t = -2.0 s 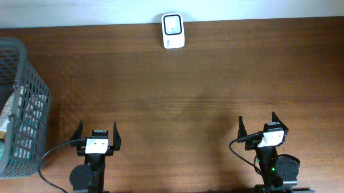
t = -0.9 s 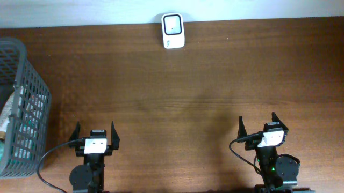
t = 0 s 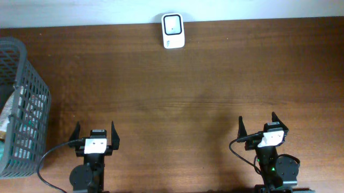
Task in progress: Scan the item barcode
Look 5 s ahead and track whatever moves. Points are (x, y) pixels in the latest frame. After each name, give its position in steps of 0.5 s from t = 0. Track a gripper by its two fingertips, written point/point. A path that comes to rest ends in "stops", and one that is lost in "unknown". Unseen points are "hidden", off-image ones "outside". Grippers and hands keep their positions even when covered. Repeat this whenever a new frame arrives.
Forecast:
white tube with gold cap: (7, 114) (7, 114) (7, 114) hidden (7, 114) (7, 114) (7, 114) (7, 114) (7, 112) (7, 105) (18, 68)
robot's left gripper: (80, 122)/(111, 123) (83, 116)/(116, 119) (68, 75)/(106, 82) (81, 39)/(114, 48) outside outside outside/(0, 100) outside/(18, 105) (3, 111)/(19, 108) (9, 107)/(11, 107) outside

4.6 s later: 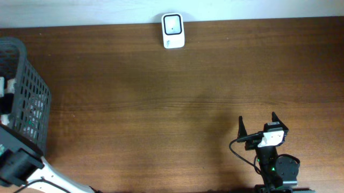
white tube with gold cap: (8, 105) (19, 63) (48, 31) (135, 45) (177, 73) (189, 84) (200, 95) (207, 101) stops
robot's left gripper: (6, 104)/(9, 103) outside (53, 20)/(56, 21) (139, 45)/(142, 47) (183, 76)/(184, 78) (206, 96)/(207, 98) (210, 93)/(212, 95) (202, 92)/(216, 102) (191, 51)/(214, 63) (37, 23)/(74, 13) outside

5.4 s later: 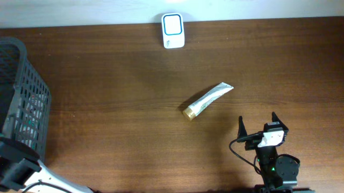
small teal packet: hidden hidden hidden hidden (29, 58) (129, 73) (163, 99) stops
robot's left gripper: outside outside/(4, 131) (1, 146)/(1, 146) outside (35, 40)/(35, 40) (135, 77)/(135, 77) (162, 97)/(162, 97) (153, 97)/(170, 101) (77, 44)/(104, 40) outside outside

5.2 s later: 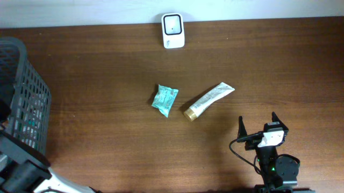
small orange packet: (2, 129) hidden hidden hidden (77, 53) (130, 84) (138, 95) (140, 101) stops
robot's left gripper: outside/(3, 116) outside/(9, 127) outside outside (90, 58)/(90, 58) (133, 86)/(133, 86) (133, 98)/(143, 99) (132, 87)/(146, 89) (83, 43)/(103, 42) outside outside/(17, 105)

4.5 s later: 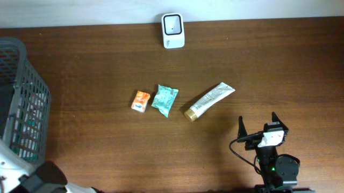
large green and white 3M package: (24, 124) (24, 124) (24, 124) (24, 123) (22, 120) (13, 114) (8, 83) (54, 57) (107, 83) (121, 98) (126, 99)
robot's left gripper: outside outside/(17, 105) outside/(17, 112) (3, 126)/(26, 117) (13, 120)/(24, 116) (16, 117)/(17, 116) outside (65, 48)/(65, 48) (108, 83)/(108, 83) (114, 100)/(125, 94) (72, 65)/(102, 58)

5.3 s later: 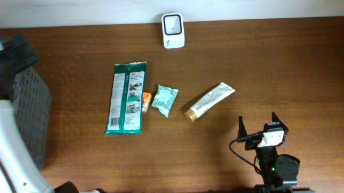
small jar with green lid: hidden hidden hidden hidden hidden hidden hidden hidden (156, 38) (194, 57) (216, 64)
robot's left gripper: outside/(26, 50) outside outside outside outside outside/(0, 144) outside (39, 30)/(62, 26) (150, 39)/(167, 44) (196, 53)/(209, 61) (225, 61)/(235, 73)

